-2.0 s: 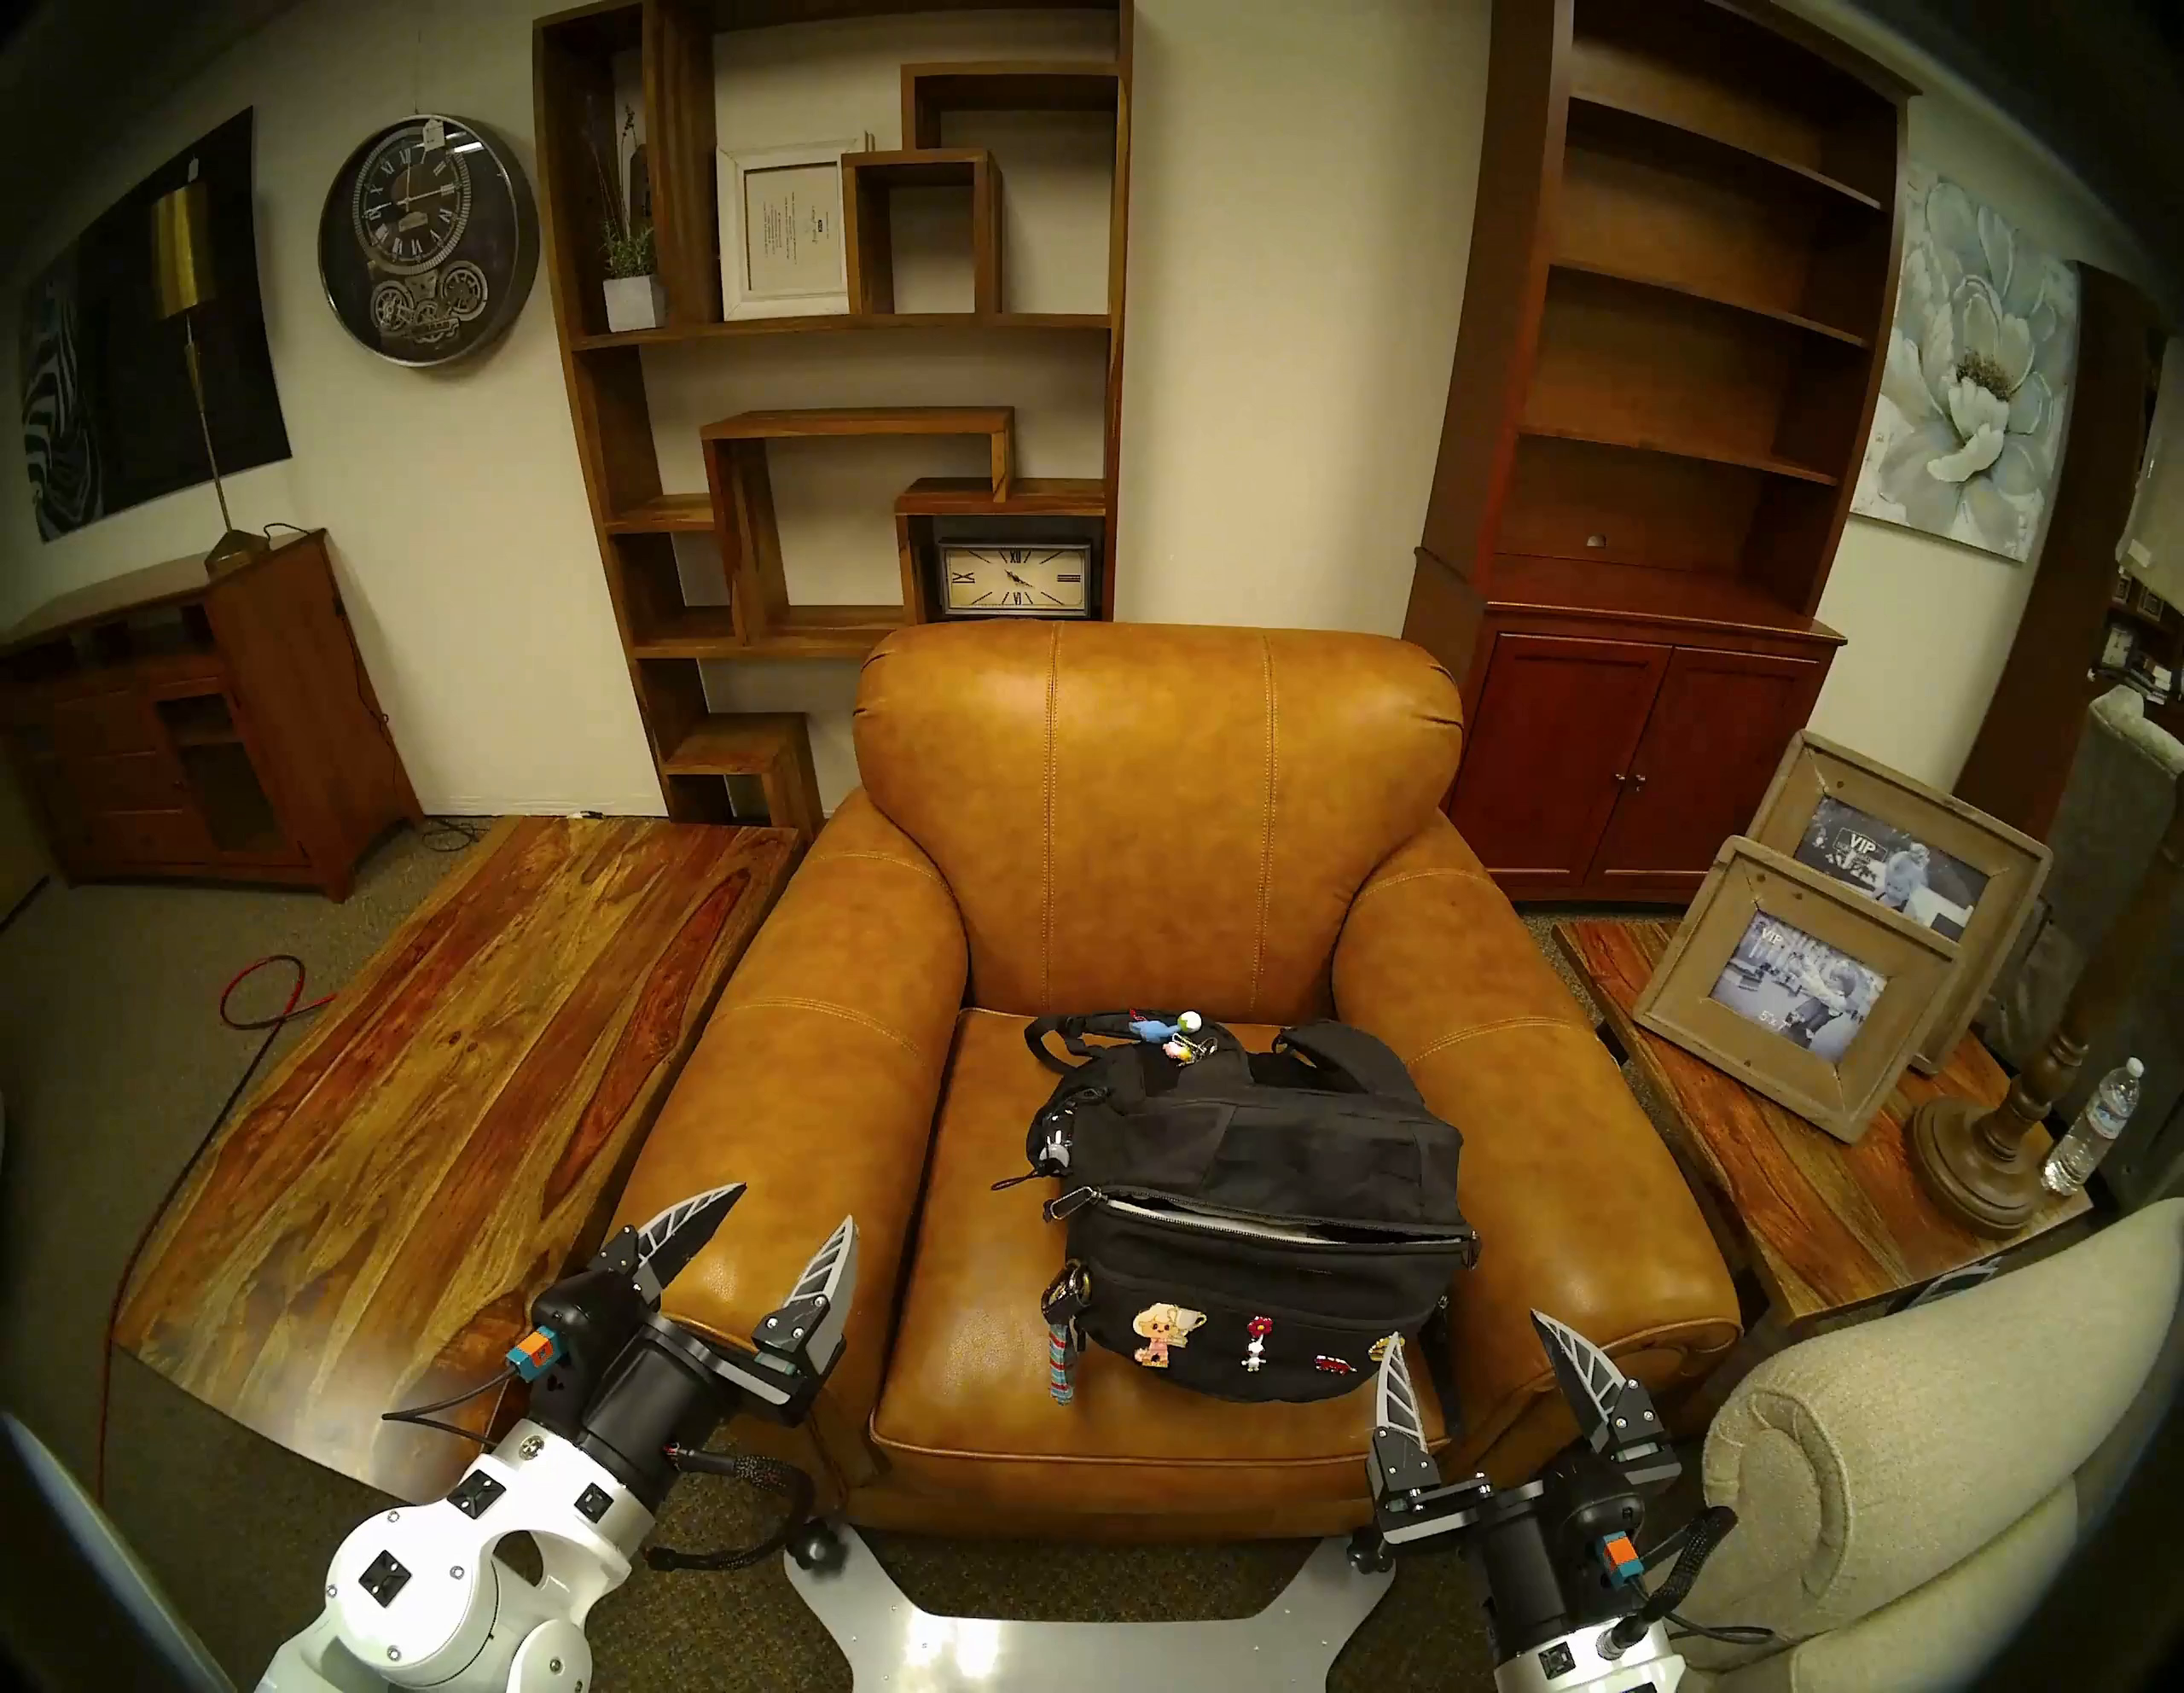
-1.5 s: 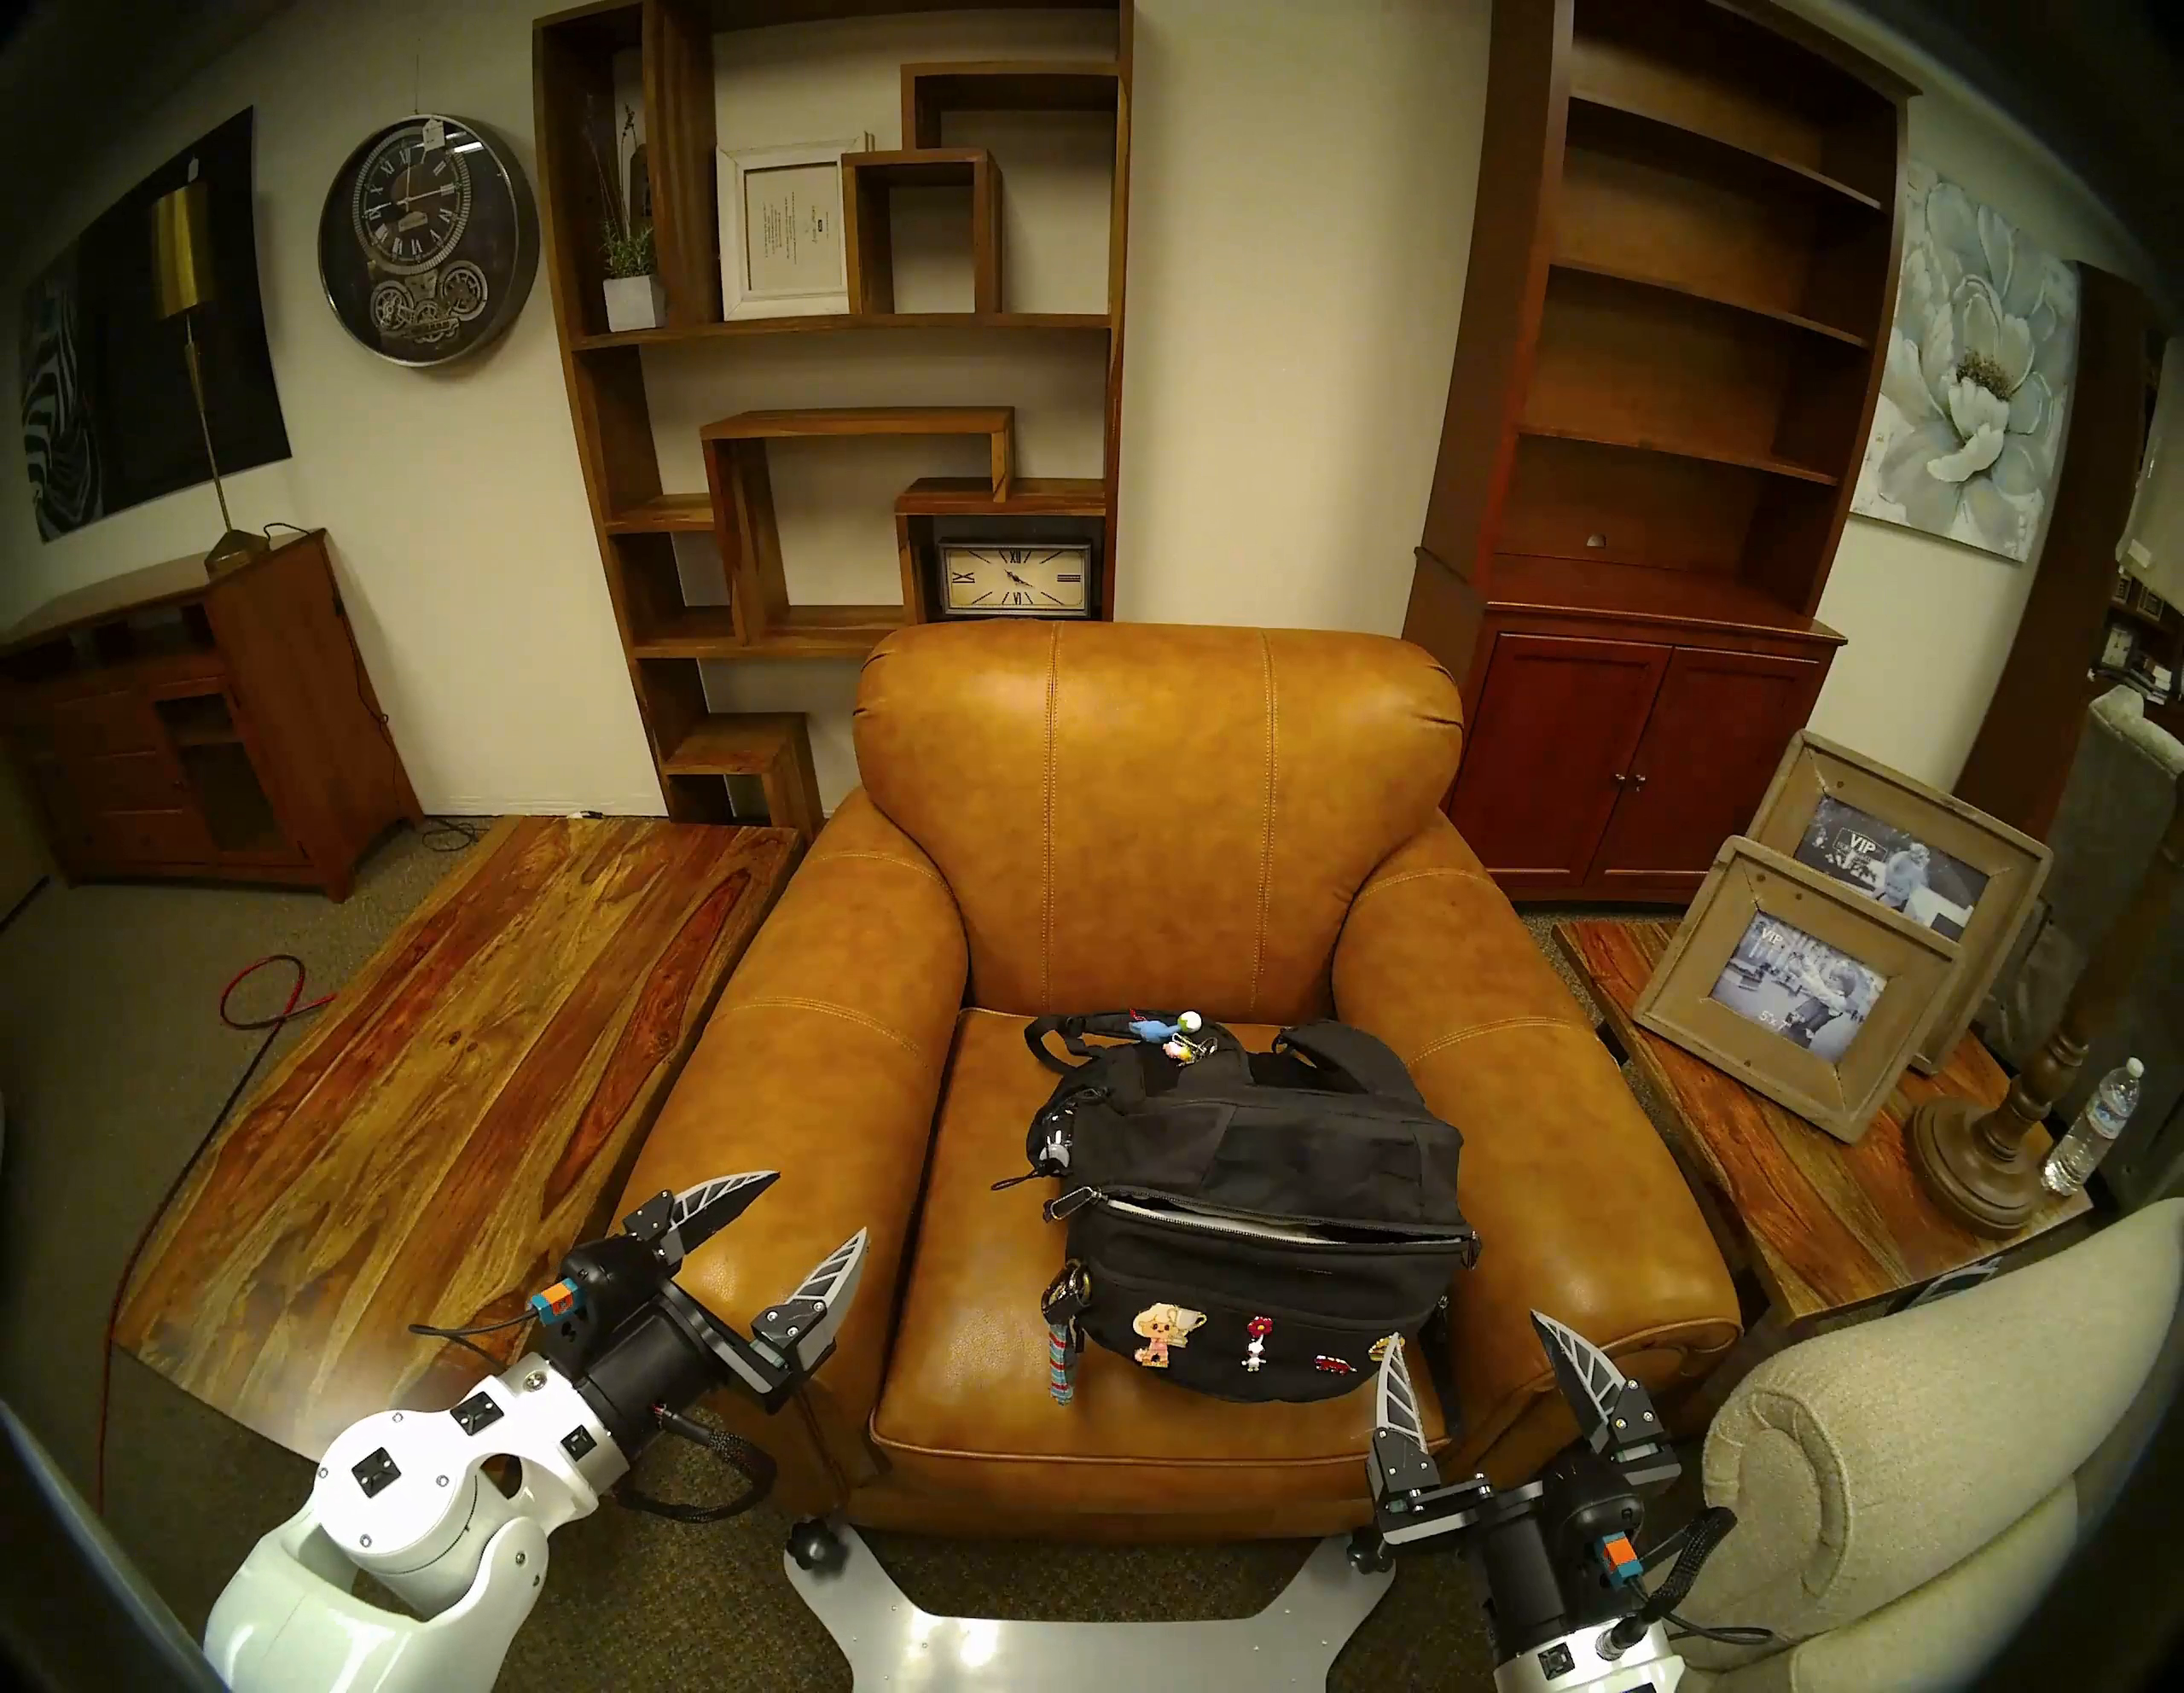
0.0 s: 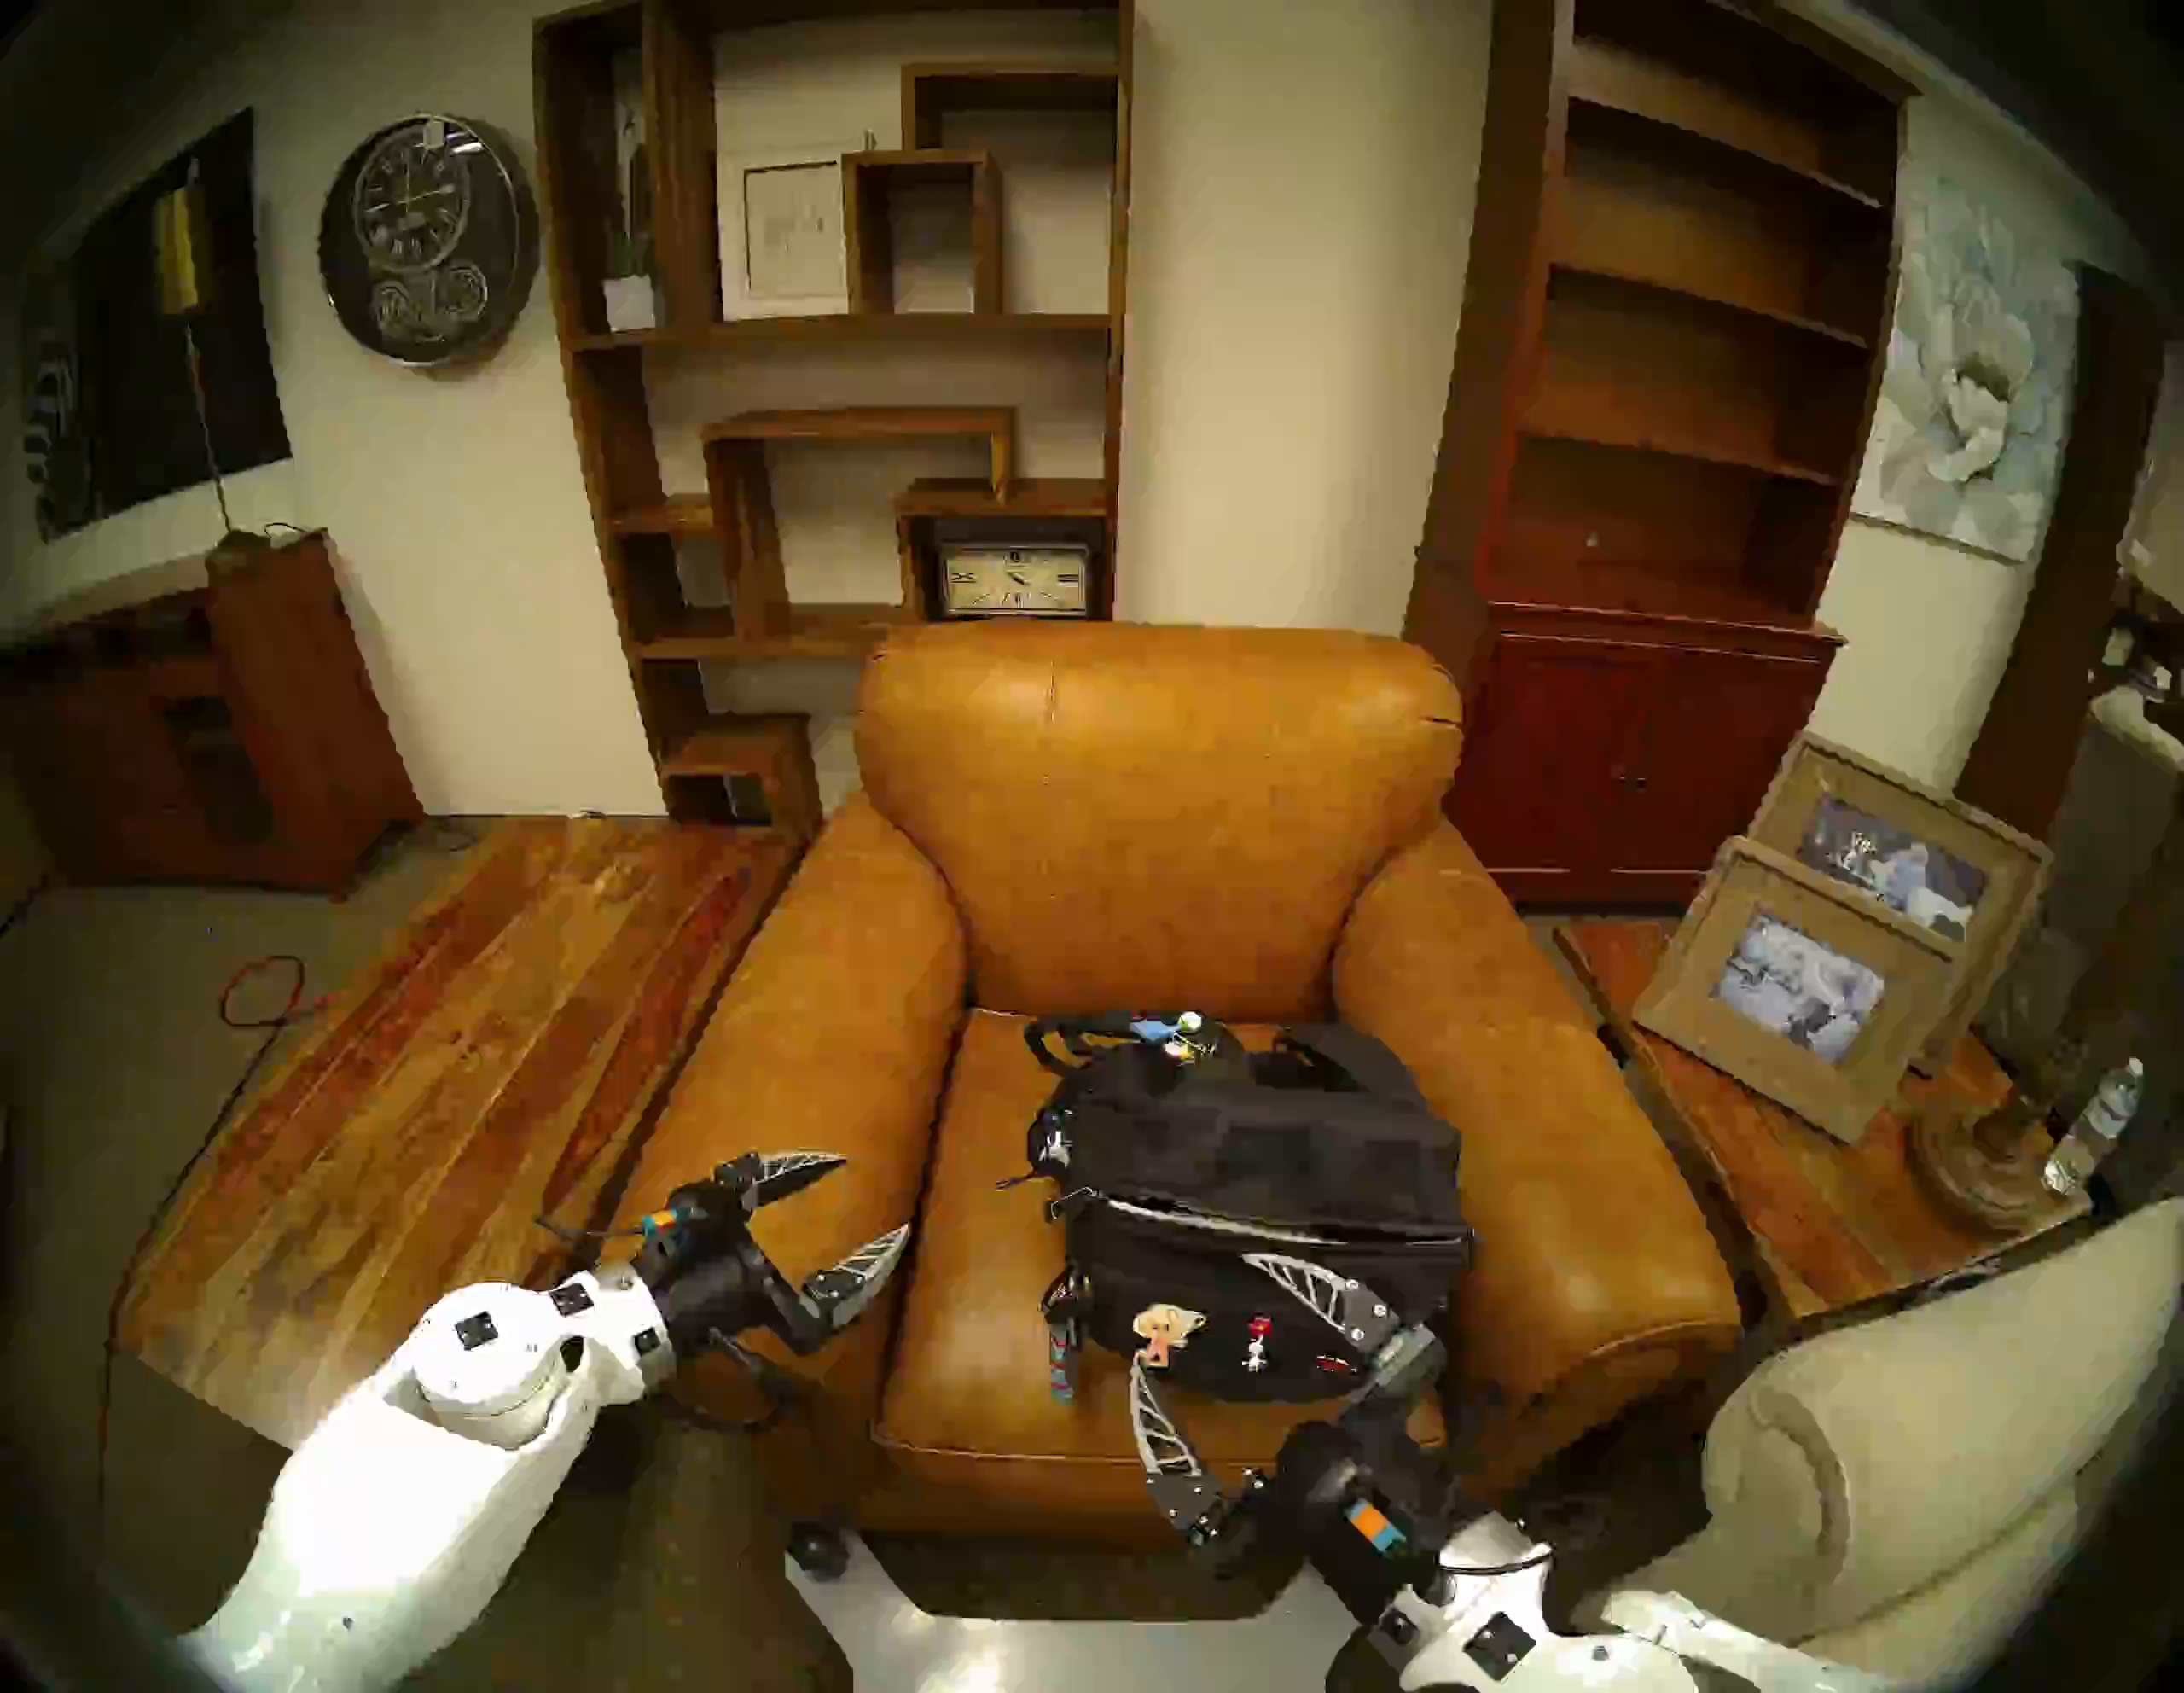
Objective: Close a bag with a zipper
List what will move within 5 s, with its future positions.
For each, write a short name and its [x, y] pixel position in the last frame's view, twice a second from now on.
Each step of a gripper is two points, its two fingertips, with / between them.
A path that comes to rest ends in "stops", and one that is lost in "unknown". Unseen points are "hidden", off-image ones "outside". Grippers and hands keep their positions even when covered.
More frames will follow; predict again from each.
robot's left gripper: [846, 1156]/[909, 1220] [858, 1149]/[918, 1216] [874, 1145]/[932, 1216] [930, 1169]/[986, 1247] [920, 1174]/[974, 1252] [895, 1183]/[949, 1261] stops
robot's right gripper: [1242, 1251]/[1136, 1355] [1152, 1231]/[1064, 1342] [1093, 1199]/[1014, 1309] [1022, 1169]/[954, 1282] [1001, 1149]/[943, 1256] [1016, 1143]/[955, 1245] [1056, 1152]/[996, 1249] [1062, 1148]/[1005, 1243] [1073, 1144]/[1029, 1219] [1079, 1149]/[1043, 1217] [1084, 1155]/[1050, 1222]

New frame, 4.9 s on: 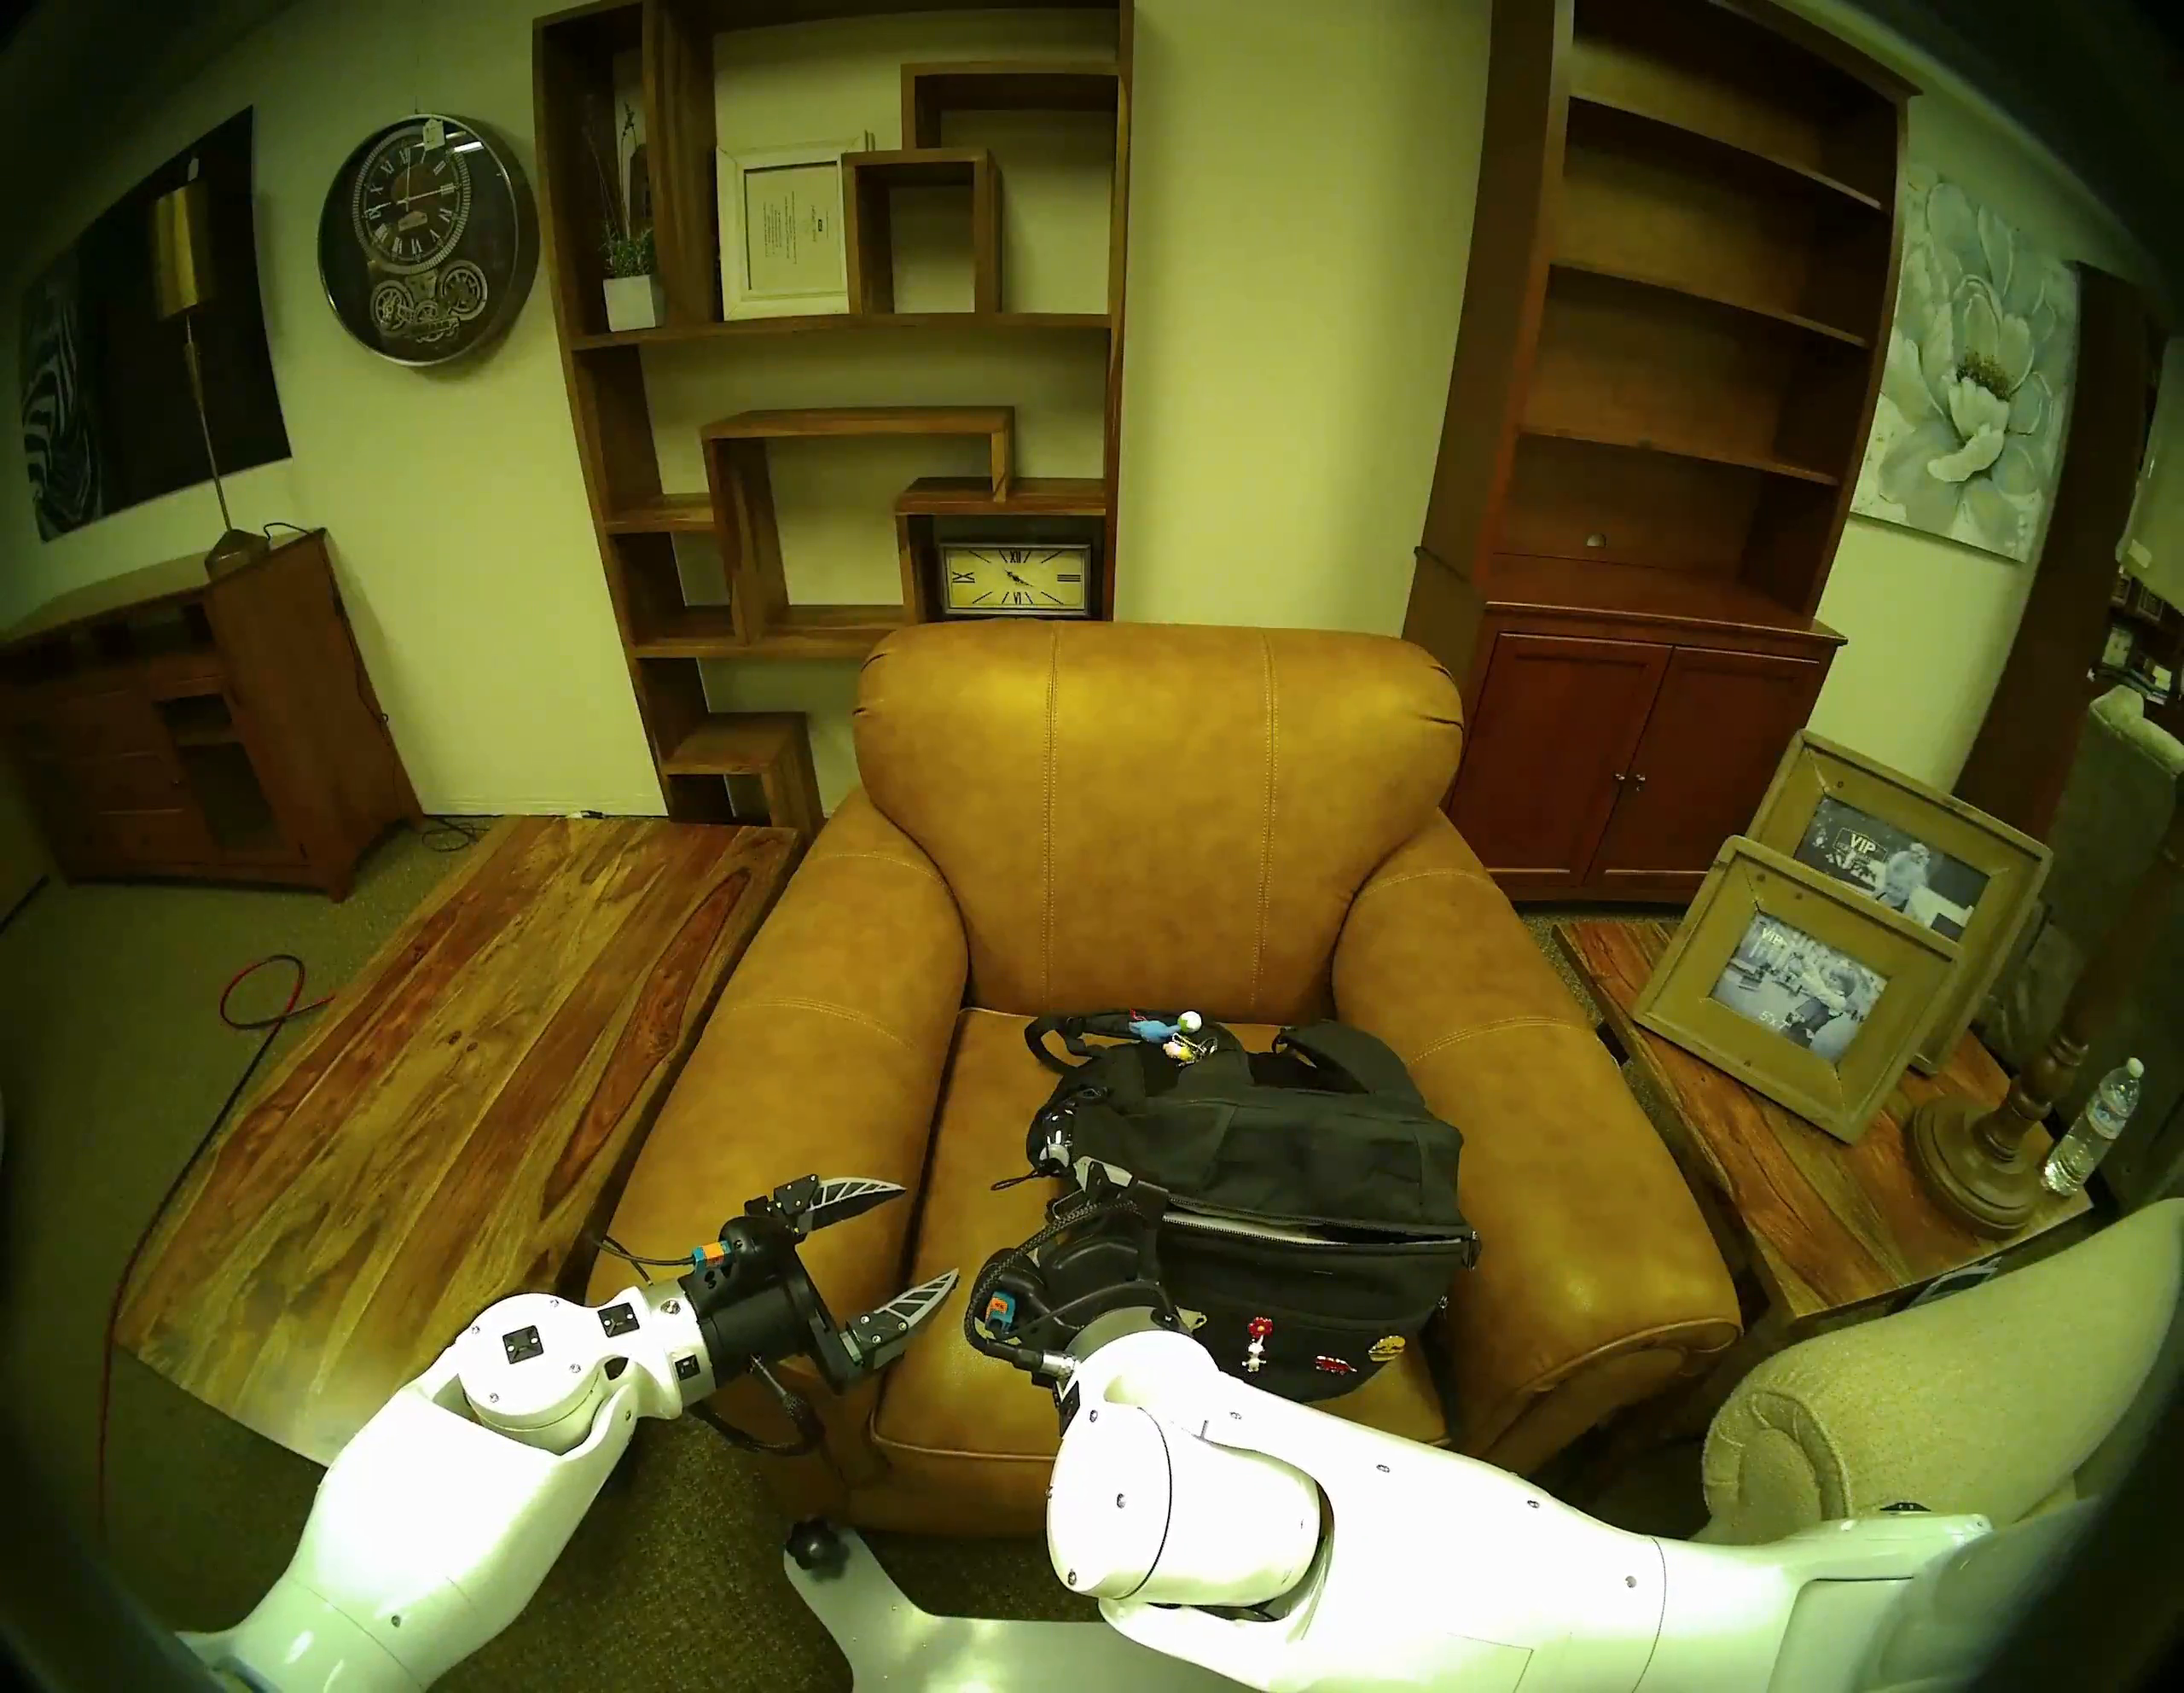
robot's left gripper: [905, 1186]/[959, 1264] [907, 1187]/[962, 1264] [910, 1187]/[965, 1263] [911, 1186]/[966, 1261] [914, 1183]/[970, 1258] [978, 1203]/[1028, 1287] [1057, 1200]/[1101, 1292] [1091, 1183]/[1133, 1274] [1109, 1201]/[1126, 1239] [1106, 1206]/[1113, 1219] [1104, 1192]/[1111, 1204]
robot's right gripper: [1080, 1159]/[1046, 1226] [1097, 1148]/[1064, 1214] [1085, 1167]/[1064, 1206] [1073, 1169]/[1053, 1207] [1070, 1167]/[1053, 1197] [1071, 1183]/[1068, 1188] [1086, 1177]/[1084, 1180] [1087, 1171]/[1085, 1174] [1092, 1165]/[1089, 1168] stops

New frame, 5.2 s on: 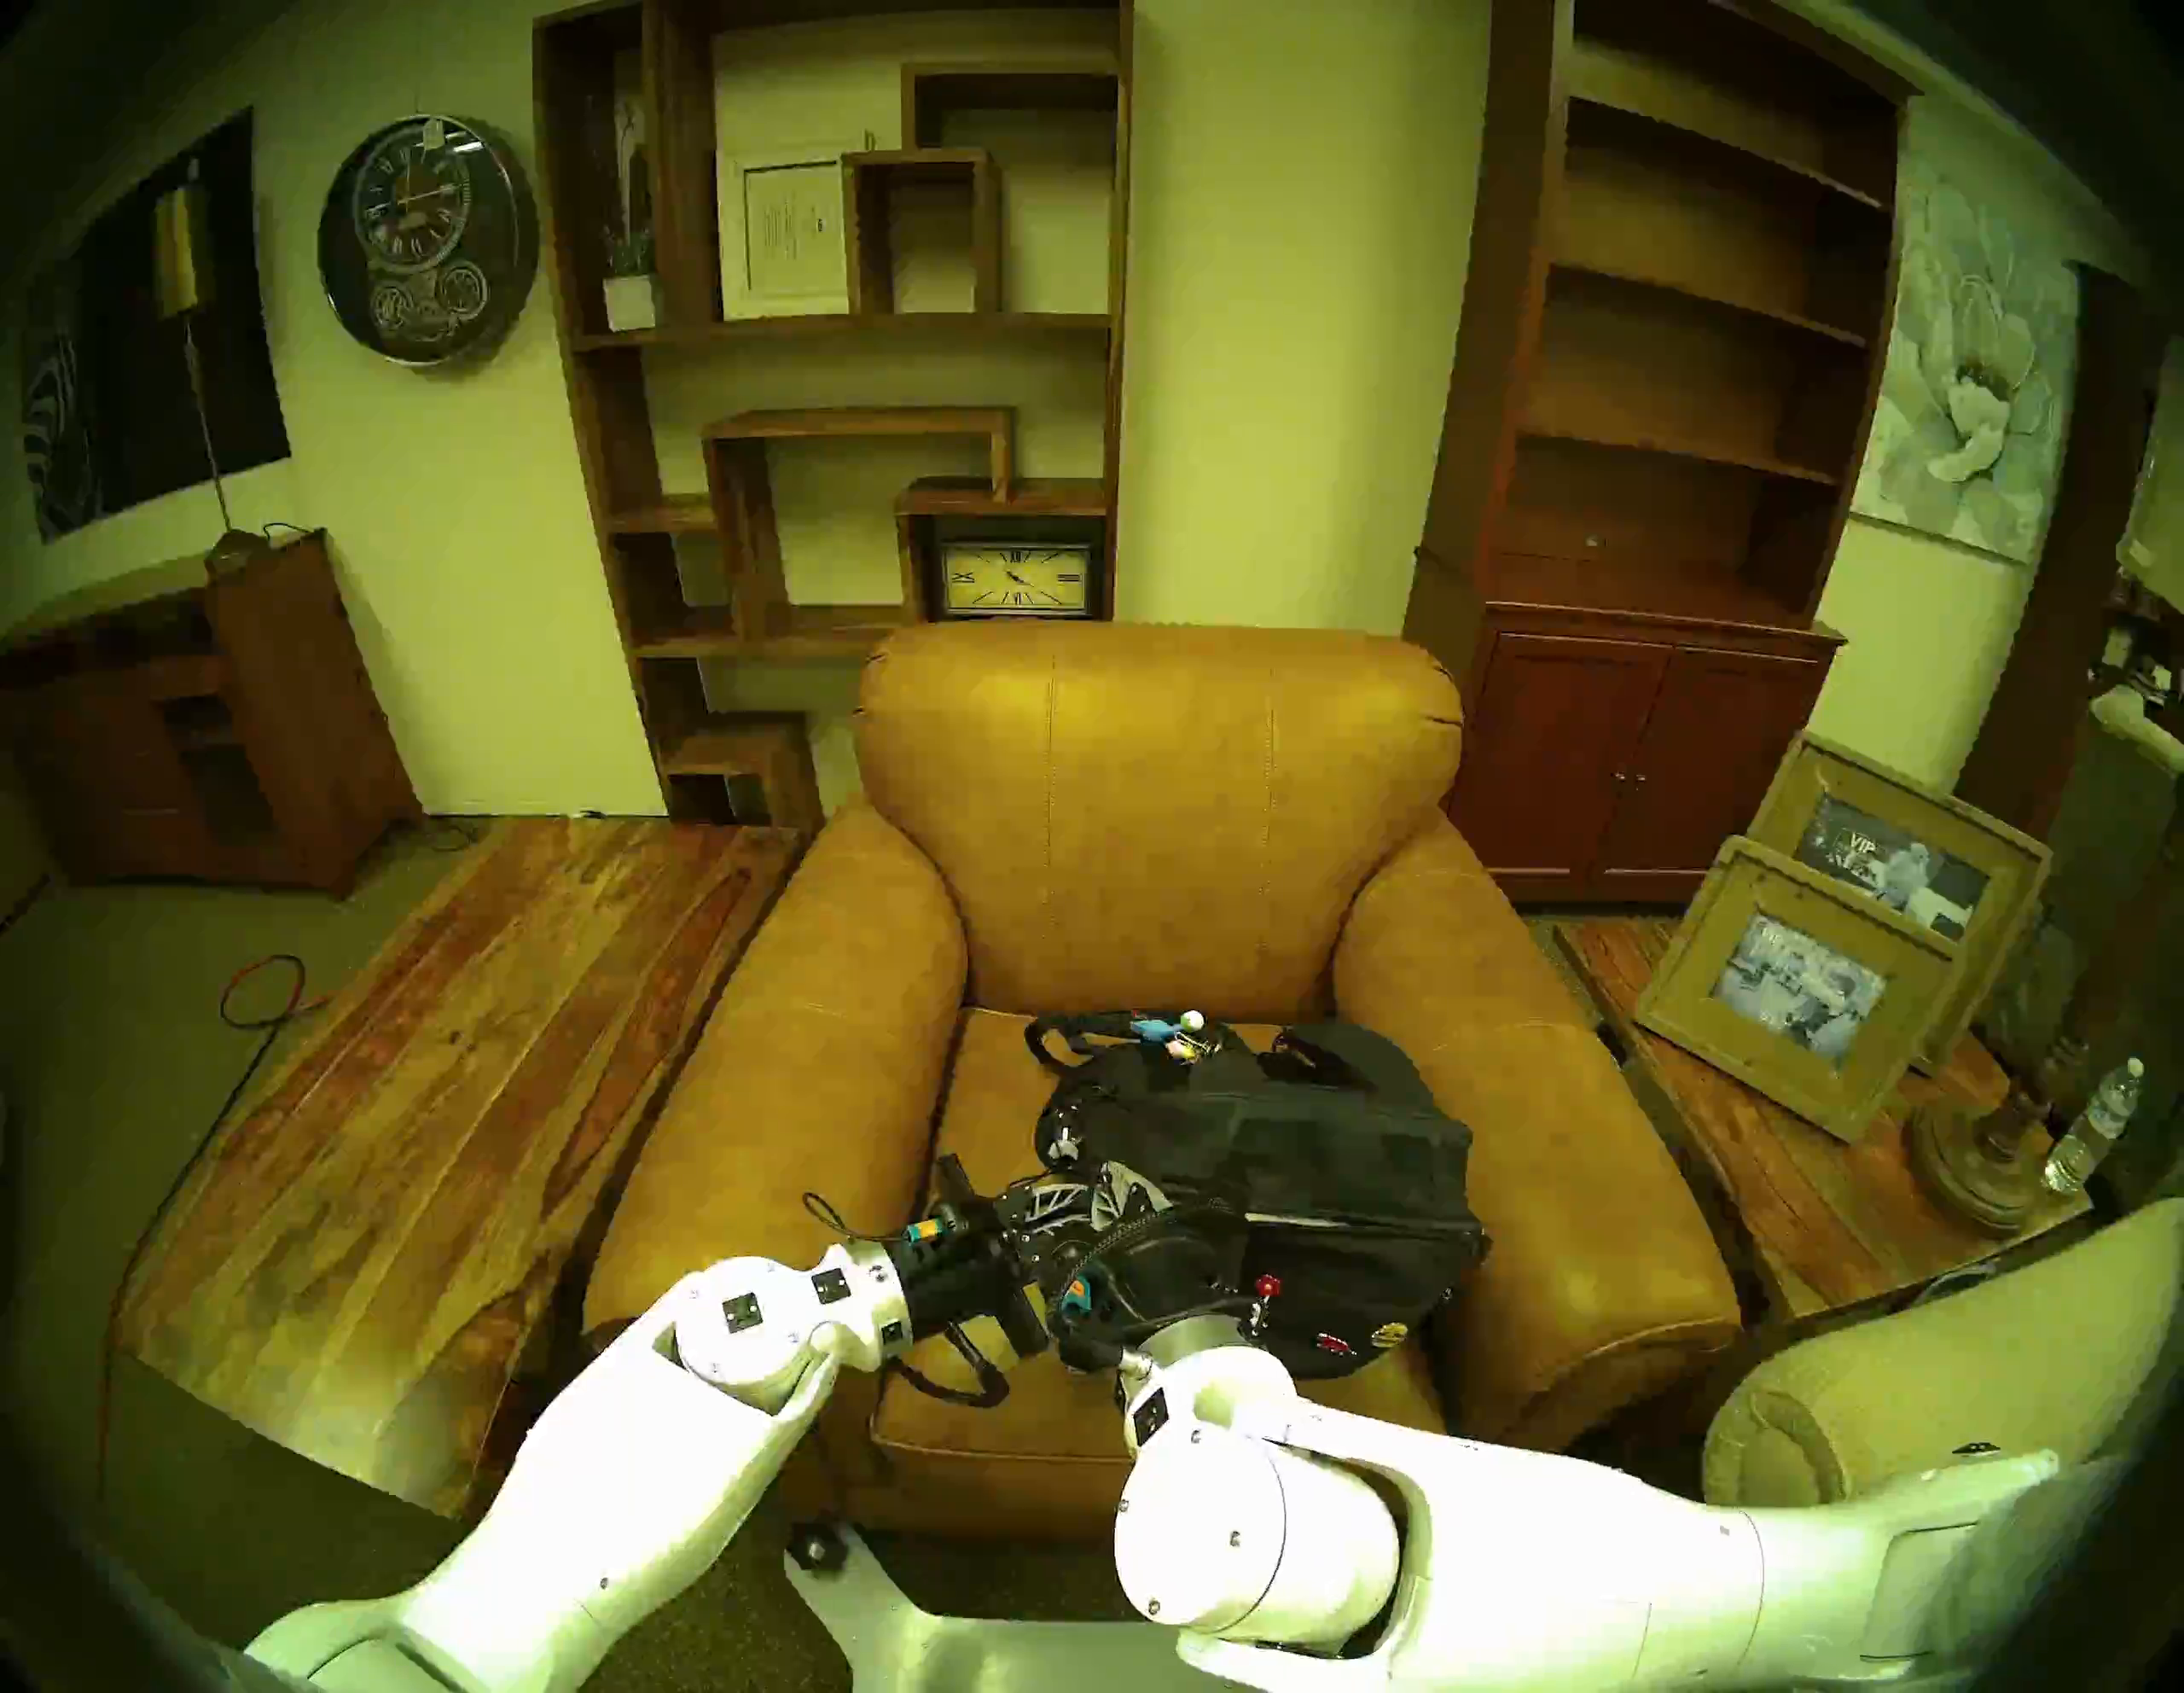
robot's left gripper: [1104, 1189]/[1111, 1200] [1098, 1191]/[1105, 1201] [1095, 1188]/[1102, 1198] [1090, 1188]/[1097, 1198] [1083, 1189]/[1090, 1200] [1075, 1201]/[1081, 1212] [1054, 1191]/[1061, 1201] [1035, 1180]/[1041, 1189] [1019, 1138]/[1047, 1180] [1034, 1131]/[1057, 1166] [1040, 1129]/[1061, 1163]
robot's right gripper: [1114, 1163]/[1111, 1166] [1138, 1172]/[1135, 1176] [1169, 1189]/[1167, 1192] [1218, 1198]/[1215, 1202] [1256, 1230]/[1253, 1233] [1326, 1278]/[1323, 1281] [1389, 1285]/[1386, 1288] [1395, 1280]/[1392, 1283] [1322, 1290]/[1292, 1324] [1284, 1266]/[1252, 1304] [1335, 1253]/[1281, 1296]

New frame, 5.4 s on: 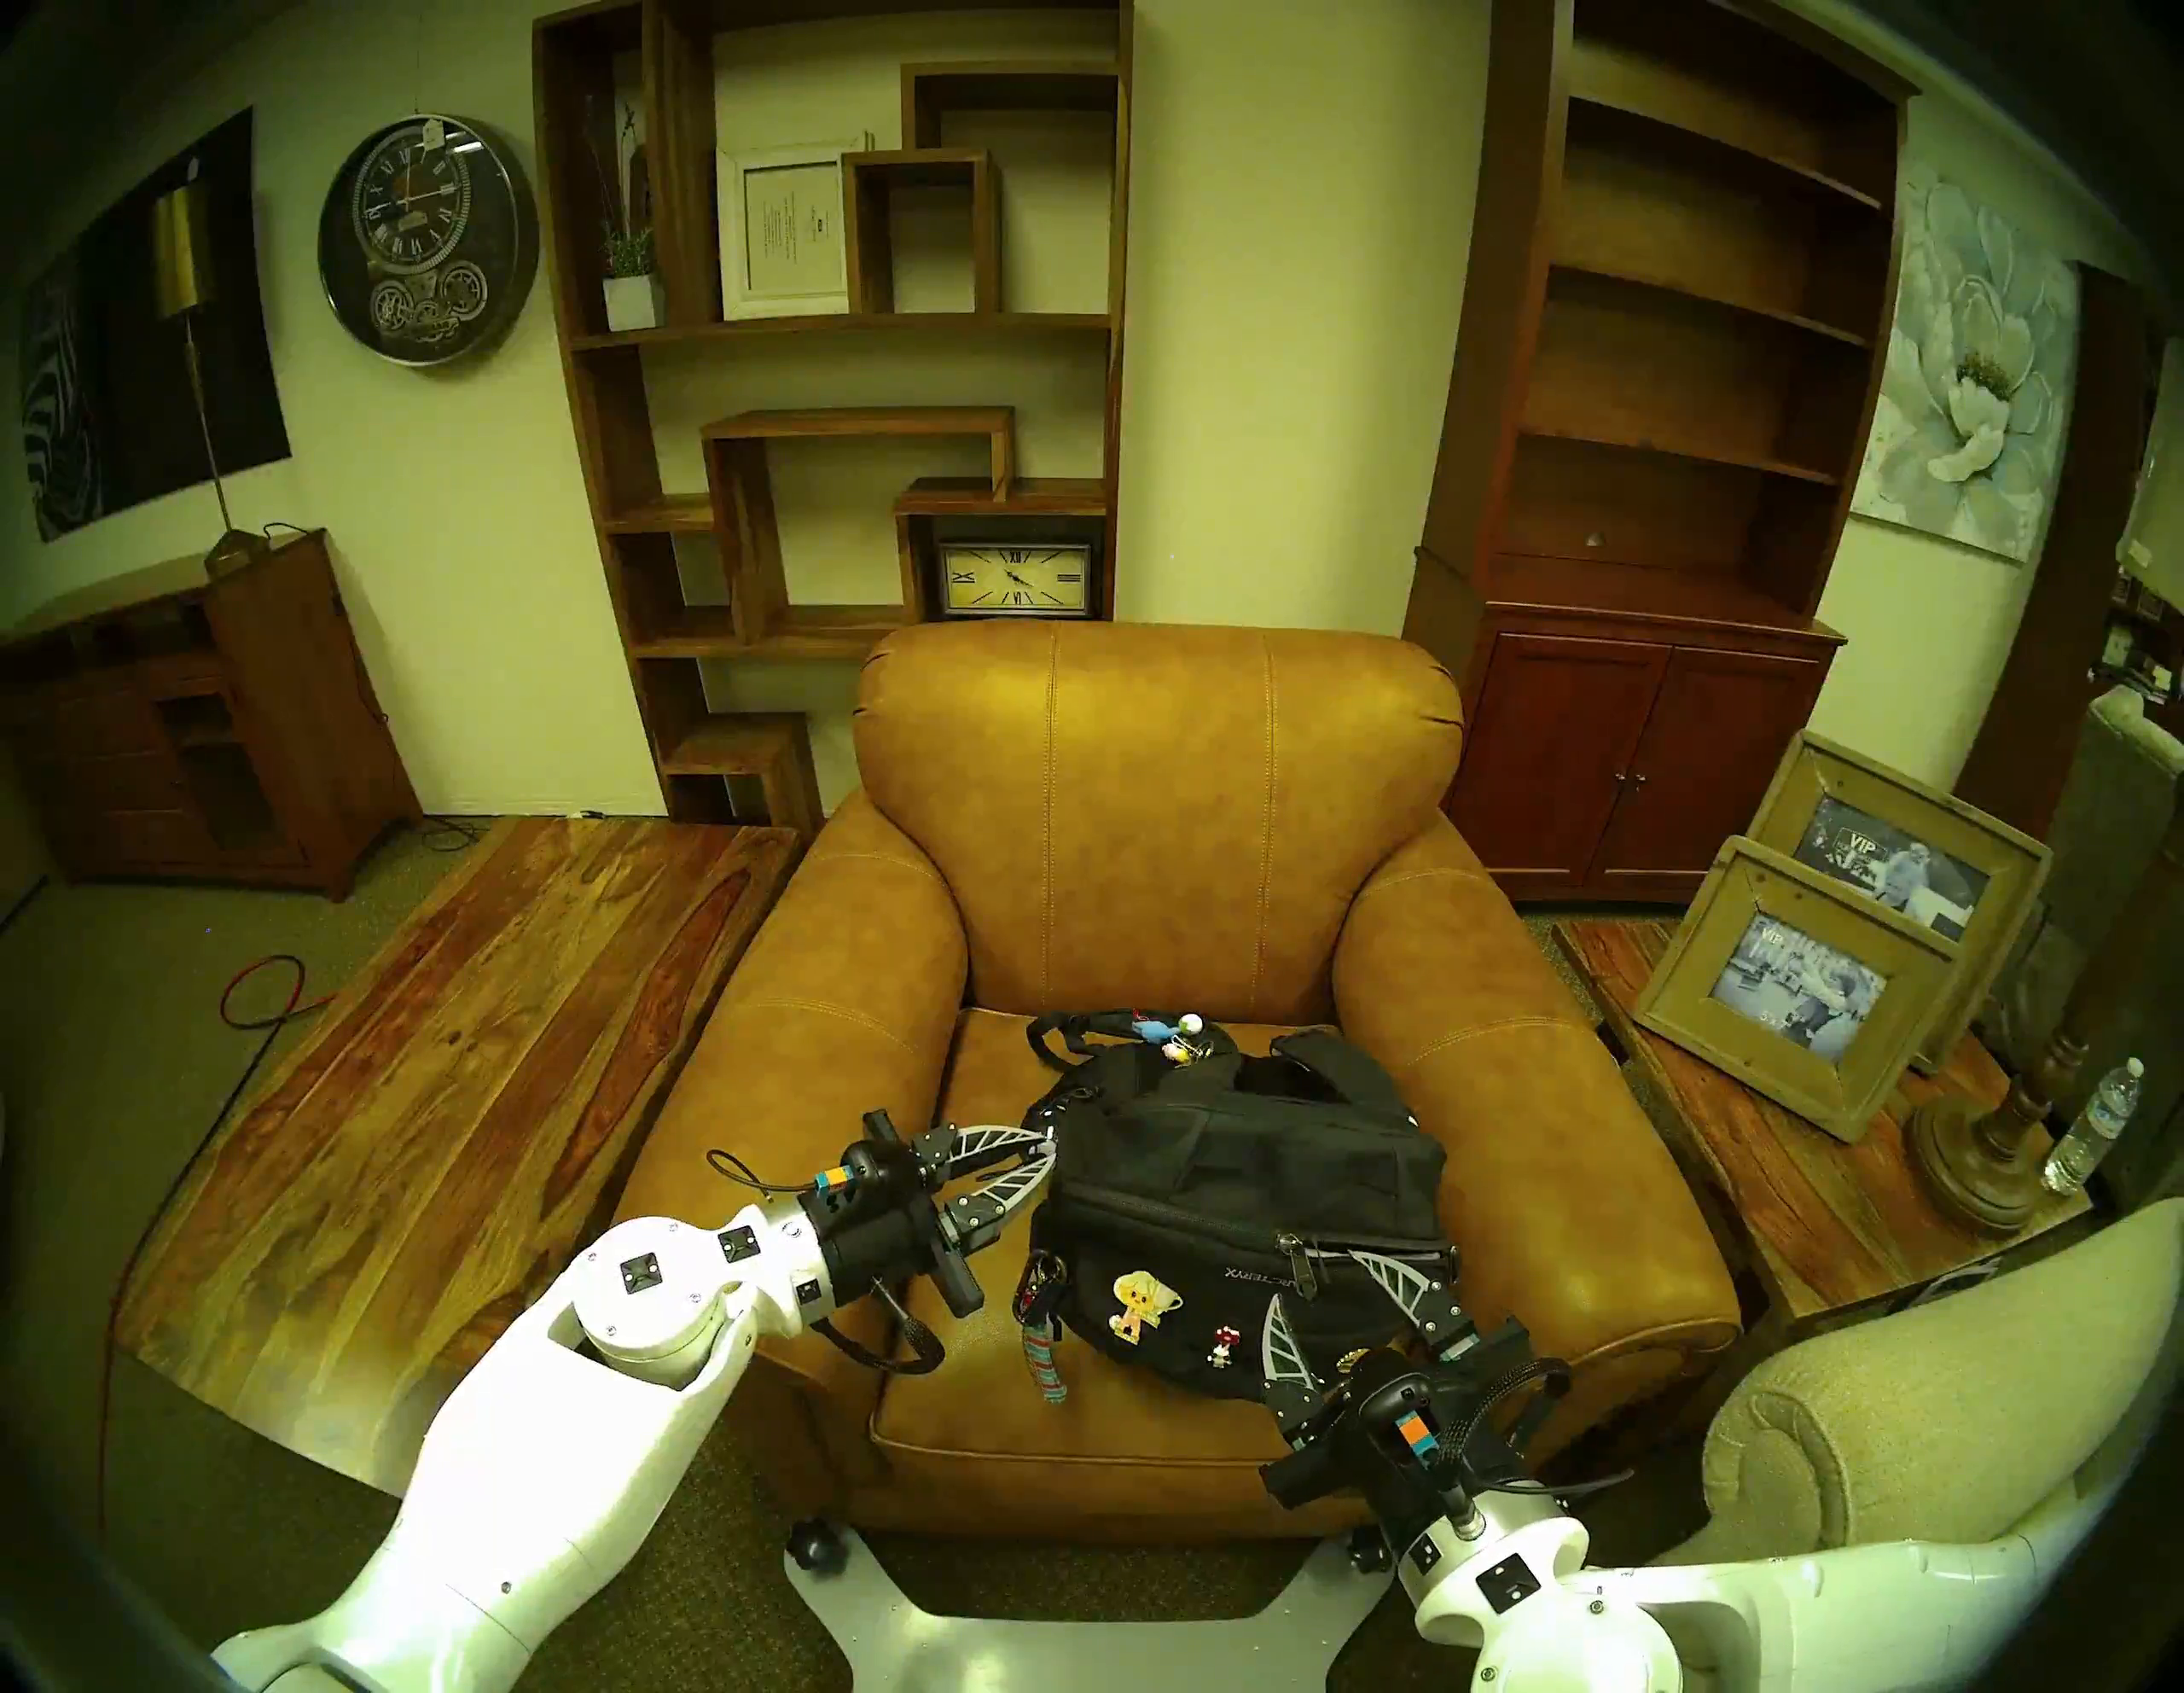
robot's left gripper: [1040, 1128]/[1060, 1159] [1040, 1127]/[1059, 1154] [1046, 1131]/[1064, 1159] [1085, 1165]/[1105, 1203] [1073, 1158]/[1113, 1255] [1126, 1183]/[1146, 1227] [1138, 1174]/[1142, 1183] [1125, 1171]/[1128, 1179] [1117, 1177]/[1120, 1184] stops
robot's right gripper: [1352, 1249]/[1273, 1295] [1346, 1260]/[1270, 1299] [1315, 1247]/[1262, 1274] [1292, 1258]/[1287, 1261] [1292, 1257]/[1288, 1259] [1296, 1257]/[1293, 1259] [1345, 1252]/[1341, 1253] [1392, 1219]/[1388, 1220] [1425, 1259]/[1421, 1260] [1475, 1269]/[1471, 1270] [1504, 1290]/[1501, 1291]

